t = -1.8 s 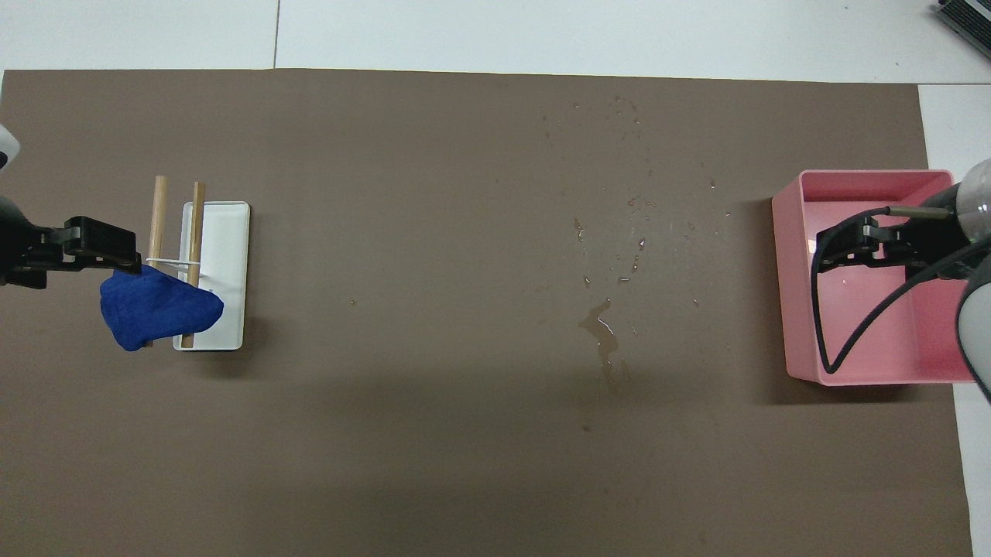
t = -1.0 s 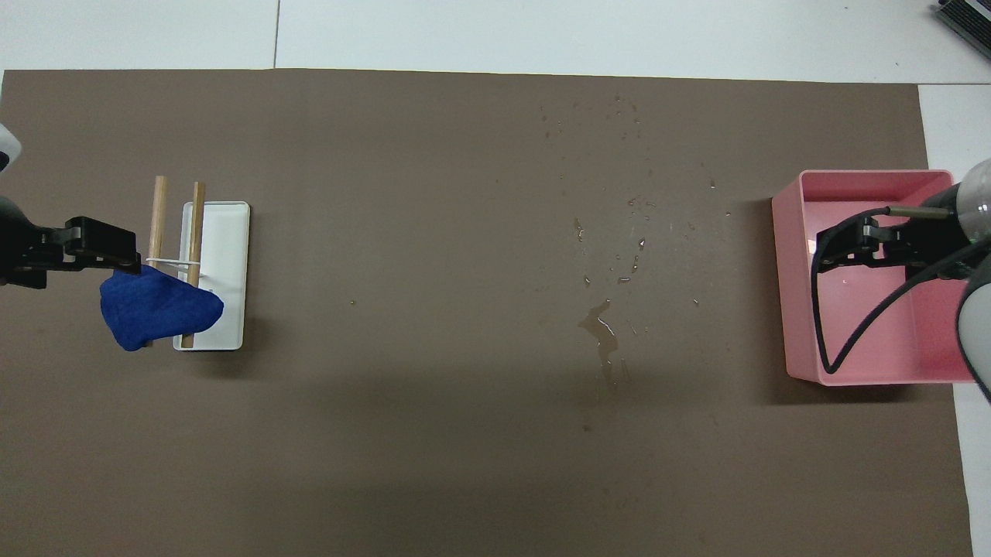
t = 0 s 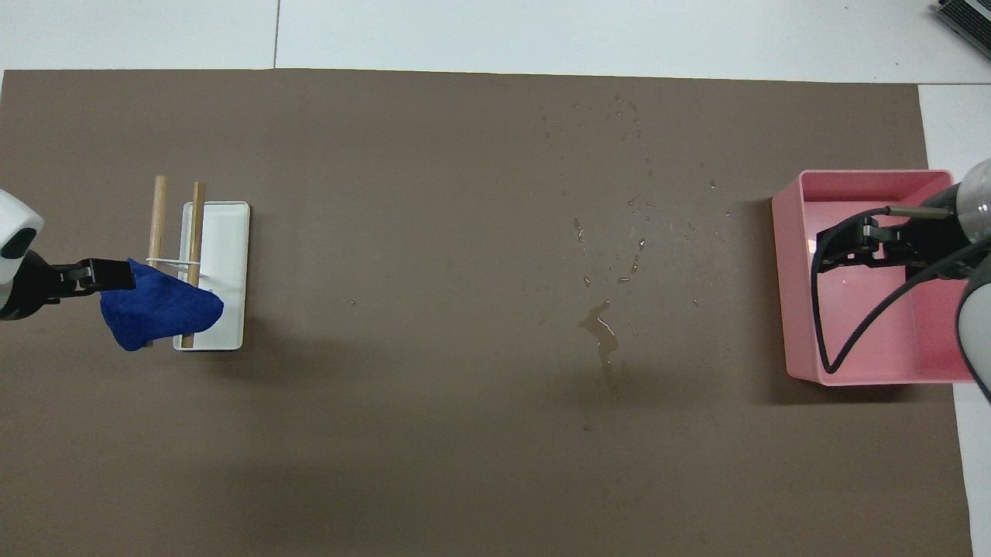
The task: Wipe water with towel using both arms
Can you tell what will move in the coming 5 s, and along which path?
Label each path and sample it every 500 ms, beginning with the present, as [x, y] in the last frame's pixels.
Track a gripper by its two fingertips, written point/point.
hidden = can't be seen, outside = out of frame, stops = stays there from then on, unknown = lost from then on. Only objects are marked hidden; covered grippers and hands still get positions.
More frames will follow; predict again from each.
blue towel: [156, 306] [156, 306] [158, 308] [144, 317] [172, 306] [296, 301] [432, 294] [551, 278] [591, 274] [604, 277] [612, 282]
robot's left gripper: [125, 279]/[53, 293] [153, 279]/[87, 292] [155, 286]/[110, 296] [136, 294]/[118, 300] [142, 278]/[125, 287] [296, 290]/[283, 303] [402, 268]/[396, 287] [522, 267]/[523, 287] [557, 265]/[559, 285] [574, 263]/[576, 283] [582, 259]/[584, 279]
robot's right gripper: [907, 274]/[821, 264] [907, 274]/[821, 264] [907, 274]/[821, 264] [907, 274]/[821, 264] [907, 274]/[821, 264] [907, 274]/[822, 264] [858, 276]/[781, 250] [722, 292]/[669, 231] [656, 287]/[615, 216] [635, 288]/[596, 219] [606, 264]/[598, 249]

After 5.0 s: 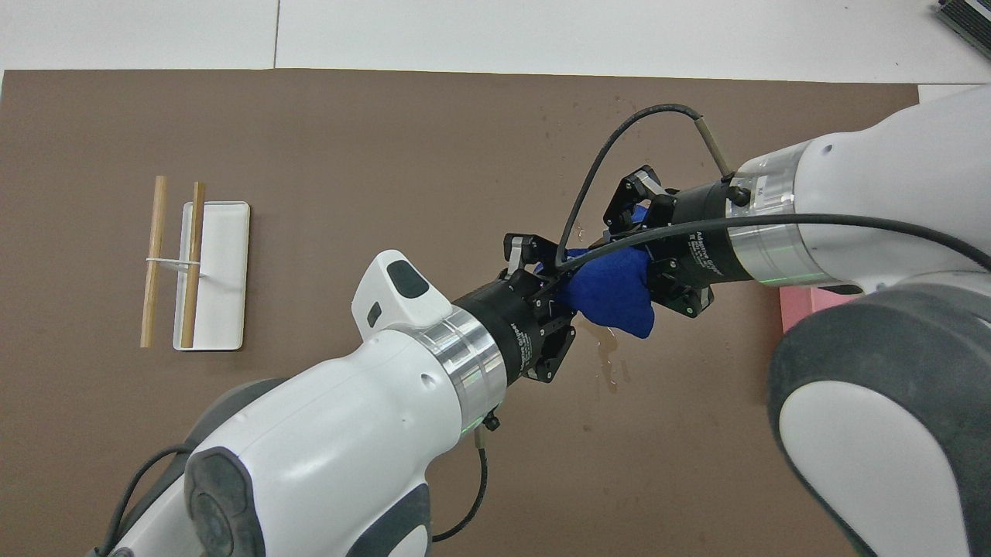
blue towel: [612, 282] [623, 262] [643, 219] [669, 179] [676, 168] [651, 193] [618, 241] [596, 300] [594, 359] [599, 402] [608, 431]
robot's left gripper: [582, 259]/[584, 279] [579, 249]/[583, 289] [529, 270]/[513, 347] [364, 257]/[324, 323] [262, 279]/[197, 327] [207, 300]/[123, 320] [140, 281]/[49, 290] [147, 250]/[57, 257] [152, 242]/[64, 247] [146, 250]/[57, 254] [133, 251]/[44, 257]
robot's right gripper: [606, 264]/[598, 249] [610, 247]/[603, 231] [642, 195]/[639, 180] [678, 153]/[676, 141] [689, 146]/[688, 135] [657, 182]/[656, 172] [622, 238]/[620, 229] [600, 297]/[596, 288] [603, 354]/[598, 344] [610, 394]/[604, 385] [619, 432]/[612, 424]

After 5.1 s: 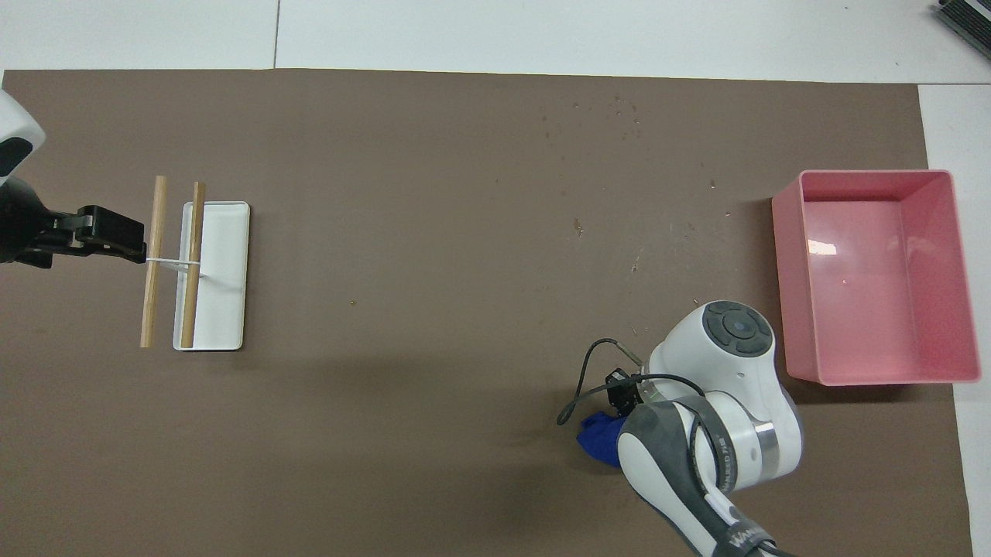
blue towel: [612, 438] [684, 384] [790, 334] [894, 319] [897, 316] [874, 321] stops
robot's left gripper: [135, 252]/[46, 257] [157, 257]/[69, 260] [153, 257]/[64, 260] stops
robot's right gripper: [627, 431]/[619, 422] [683, 372]/[675, 361] [804, 314]/[795, 303] [919, 305]/[906, 300] [897, 303]/[885, 300] [916, 312]/[870, 300] [963, 278]/[889, 267] [922, 252]/[835, 242] [931, 230]/[841, 220] [959, 247]/[868, 232] [965, 260]/[873, 246]

